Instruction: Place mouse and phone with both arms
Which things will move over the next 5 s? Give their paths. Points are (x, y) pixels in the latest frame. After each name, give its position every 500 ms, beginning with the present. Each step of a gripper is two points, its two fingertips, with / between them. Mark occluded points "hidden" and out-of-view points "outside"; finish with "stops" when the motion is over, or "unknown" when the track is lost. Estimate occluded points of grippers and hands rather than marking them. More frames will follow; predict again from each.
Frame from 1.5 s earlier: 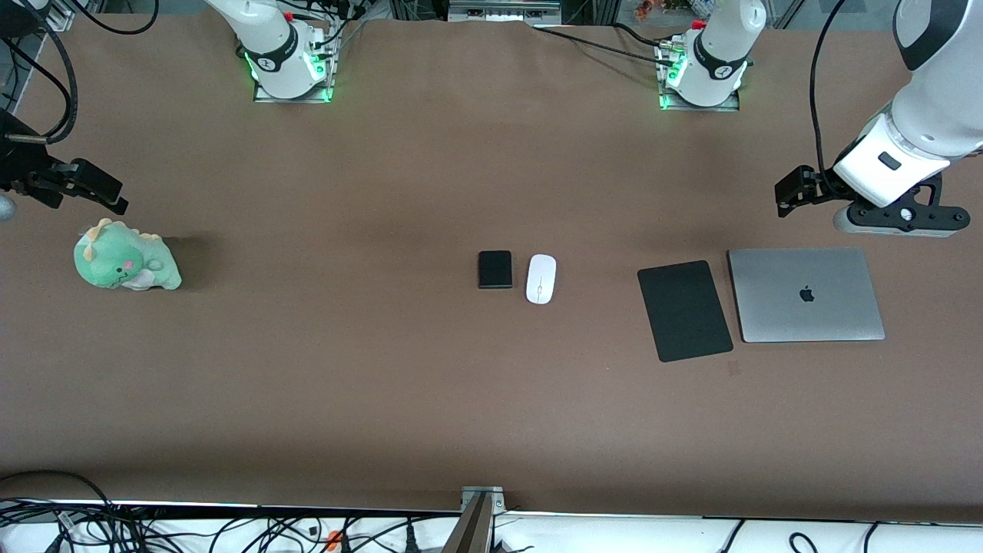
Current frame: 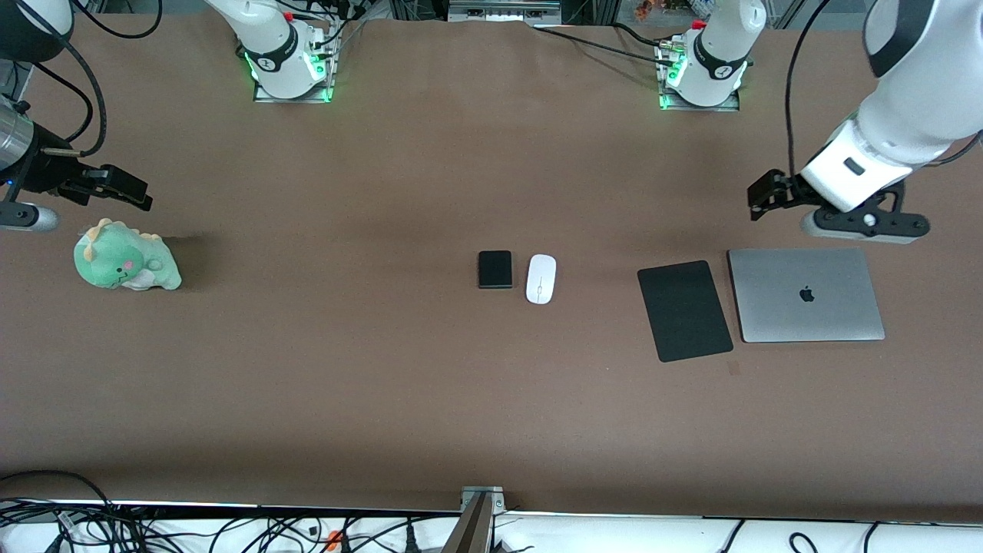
white computer mouse: (541, 278) (541, 278) (541, 278) (541, 278) (541, 278) (541, 278) (556, 286) (572, 294) (596, 302) (664, 305) (685, 301)
robot's left gripper: (756, 216)/(817, 221) (651, 259)/(702, 261) (561, 269)/(606, 272) (530, 262)/(571, 267) (524, 256)/(562, 264) (528, 263)/(565, 271) (531, 265)/(560, 271) (535, 269)/(560, 275) (583, 289)/(609, 291) (652, 293)/(678, 292) (670, 290)/(697, 289)
robot's right gripper: (89, 200)/(146, 205) (115, 214)/(170, 218) (137, 237)/(189, 240) (151, 251)/(202, 254) (169, 264)/(218, 266) (178, 268)/(227, 270) (182, 270)/(231, 273) (182, 270)/(231, 273) (201, 267)/(250, 273) (272, 263)/(320, 271) (368, 268)/(416, 269)

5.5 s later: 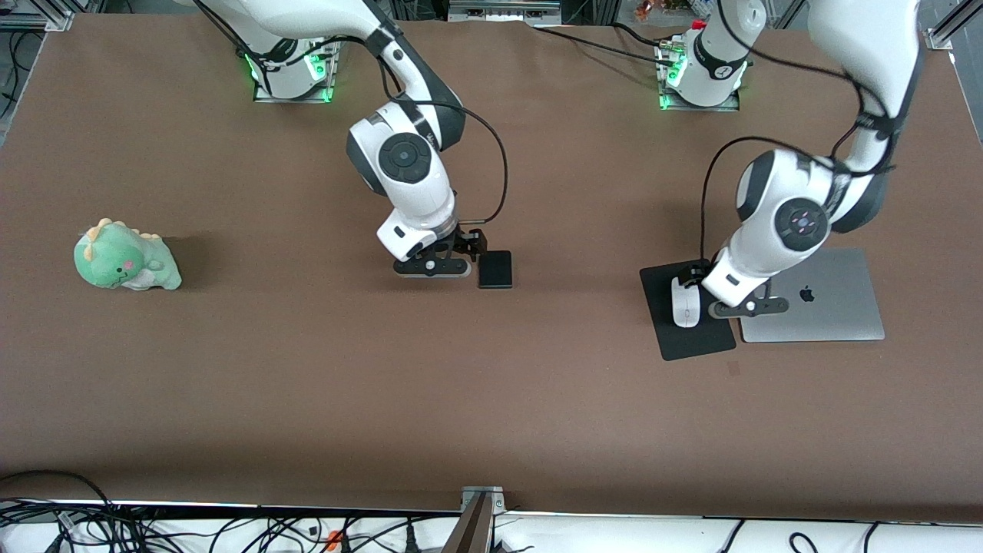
small black phone: (495, 269) (495, 269) (495, 269) (495, 269) (495, 269) (495, 269) (495, 269) (488, 280) (405, 325) (312, 334) (250, 315)
robot's left gripper: (688, 285)/(731, 282) (728, 251)/(780, 247) (785, 204)/(849, 203) stops
robot's right gripper: (427, 259)/(470, 259) (450, 262)/(491, 264) (464, 269)/(503, 271) (474, 270)/(513, 273) (475, 276)/(513, 278) (473, 277)/(511, 279) (478, 278)/(510, 279) (460, 286)/(494, 287) (379, 336)/(413, 331) (293, 346)/(328, 345) (226, 324)/(260, 326)

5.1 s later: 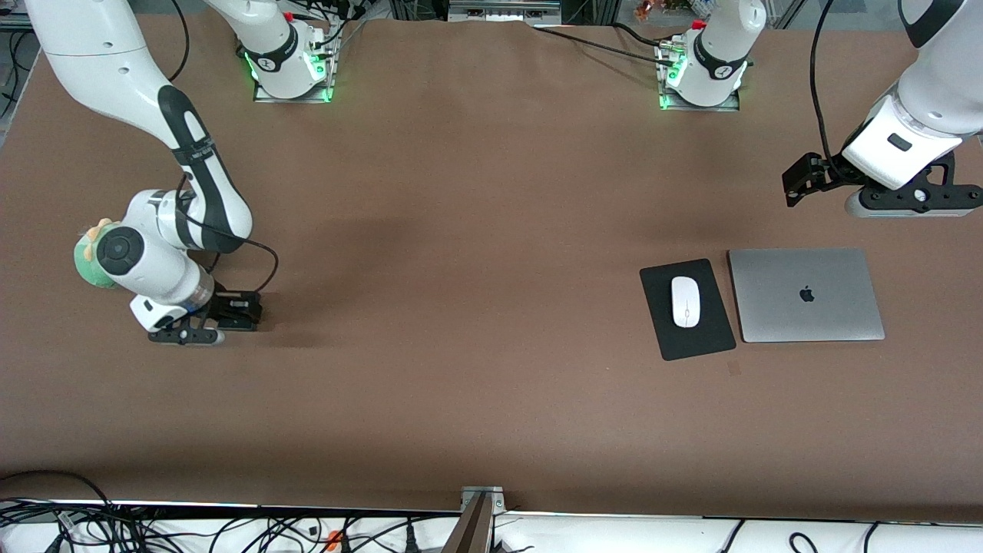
small black phone: (238, 310) (222, 295) (227, 285) stops
robot's right gripper: (219, 317)/(252, 318) (204, 302)/(235, 303) (210, 292)/(241, 293) (200, 289)/(238, 290) (151, 278)/(195, 277) (99, 257)/(150, 254) (46, 226)/(107, 222) (15, 214)/(83, 210) (17, 216)/(84, 212) (24, 220)/(90, 216) (28, 222)/(94, 218)

